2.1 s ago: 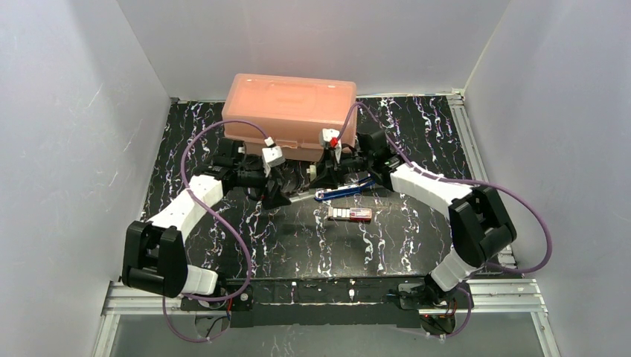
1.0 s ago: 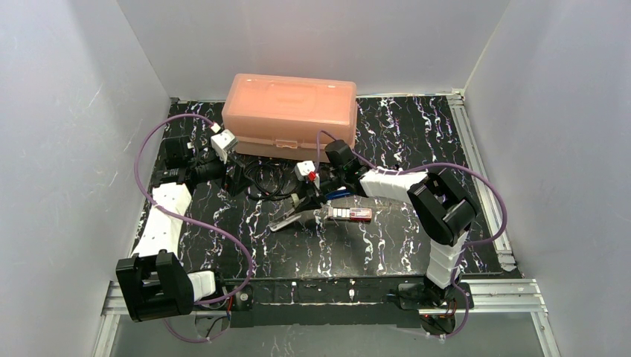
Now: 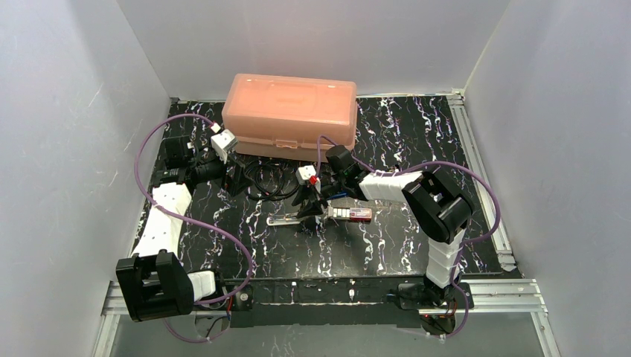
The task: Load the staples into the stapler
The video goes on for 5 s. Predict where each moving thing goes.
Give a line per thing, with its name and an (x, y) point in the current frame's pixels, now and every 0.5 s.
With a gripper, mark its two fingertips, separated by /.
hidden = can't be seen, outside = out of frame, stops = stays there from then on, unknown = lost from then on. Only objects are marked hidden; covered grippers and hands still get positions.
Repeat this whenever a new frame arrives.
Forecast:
red and white staple box: (350, 214) (350, 214) (350, 214) (350, 214) (350, 214) (350, 214) (358, 217) (381, 224) stops
silver staple strip: (335, 213) (335, 213) (335, 213) (335, 213) (335, 213) (335, 213) (344, 217) (368, 227) stops
robot's left gripper: (237, 164)/(254, 181) (236, 163)/(254, 180) (232, 160)/(252, 177) (250, 164)/(268, 184) stops
robot's right gripper: (295, 216)/(291, 205) (295, 211)/(292, 193) (310, 194)/(309, 174) (351, 217)/(353, 204) (351, 217)/(354, 202) (347, 219)/(349, 205) (356, 221)/(354, 213) (383, 232)/(378, 218) (372, 220)/(375, 212) (373, 229)/(376, 222) (372, 232)/(376, 224)

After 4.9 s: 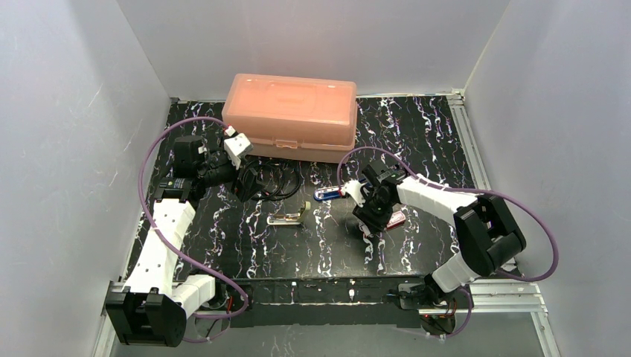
silver staple strip: (369, 228) (369, 228) (369, 228) (369, 228) (369, 228) (369, 226) (367, 221) (348, 225) stops
robot's left gripper: (248, 163)/(265, 185) (248, 163)/(265, 185) (248, 163)/(265, 185) (248, 162)/(265, 185) (248, 163)/(265, 185) (248, 163)/(266, 185) (248, 161)/(265, 183) (245, 155)/(266, 174) stops
robot's right gripper: (372, 232)/(376, 224) (372, 231)/(375, 224) (369, 230)/(374, 220) (370, 227)/(373, 222) (371, 227)/(374, 220) (372, 223)/(374, 220) (367, 220)/(368, 217) (345, 222)/(346, 220) (340, 225)/(343, 214) (343, 224)/(350, 210) (345, 225)/(350, 216)

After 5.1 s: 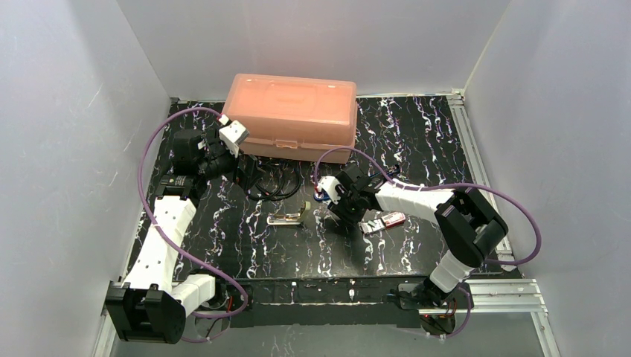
silver staple strip: (344, 225) (344, 225) (346, 225) (339, 209) (330, 191) (326, 189) (322, 198) stops
robot's left gripper: (244, 153)/(265, 171) (244, 153)/(265, 172) (244, 153)/(265, 172) (261, 158)/(275, 178) (296, 165)/(301, 176) (315, 171)/(318, 184) (320, 180)/(320, 192) (320, 187)/(320, 199) stops
robot's right gripper: (346, 224)/(349, 217) (347, 222)/(349, 217) (348, 220)/(349, 217) (345, 209)/(345, 206) (328, 188)/(328, 185) (326, 190)/(326, 187) (325, 200)/(325, 197) (324, 198)/(324, 195) stops

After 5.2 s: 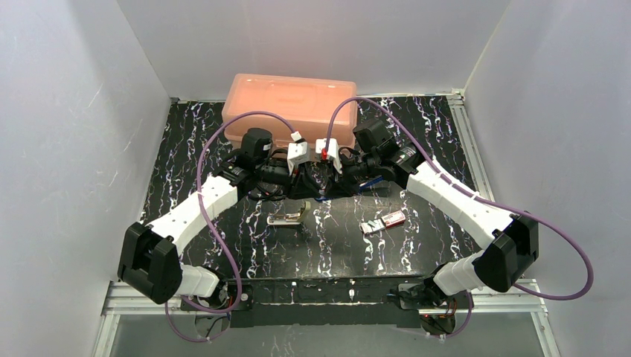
silver staple strip: (322, 193) (324, 191) (292, 183) (286, 208) (287, 215) stops
robot's left gripper: (322, 192)/(322, 195) (322, 192)/(322, 194) (291, 182)/(291, 184) (284, 207)/(284, 209) (282, 213)/(282, 215) stops
robot's right gripper: (324, 194)/(325, 191) (325, 200)/(326, 184) (335, 204)/(337, 185) (343, 215)/(345, 198) (350, 212)/(353, 196) stops

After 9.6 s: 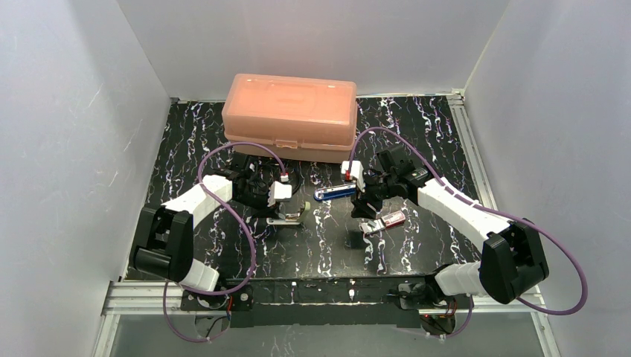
robot's left gripper: (279, 215)/(279, 217) (280, 214)/(280, 216) (279, 214)/(279, 216) (279, 214)/(279, 216) (279, 214)/(279, 216) (279, 215)/(279, 217) (279, 214)/(278, 218) (278, 214)/(277, 219) (276, 210)/(275, 219) (280, 193)/(281, 206) (281, 174)/(286, 192)
robot's right gripper: (351, 215)/(354, 200) (351, 215)/(354, 200) (351, 215)/(354, 200) (351, 215)/(354, 200) (351, 215)/(354, 200) (351, 215)/(354, 200) (351, 215)/(354, 200) (351, 215)/(354, 200) (352, 216)/(354, 200) (357, 214)/(360, 199) (370, 224)/(373, 211)

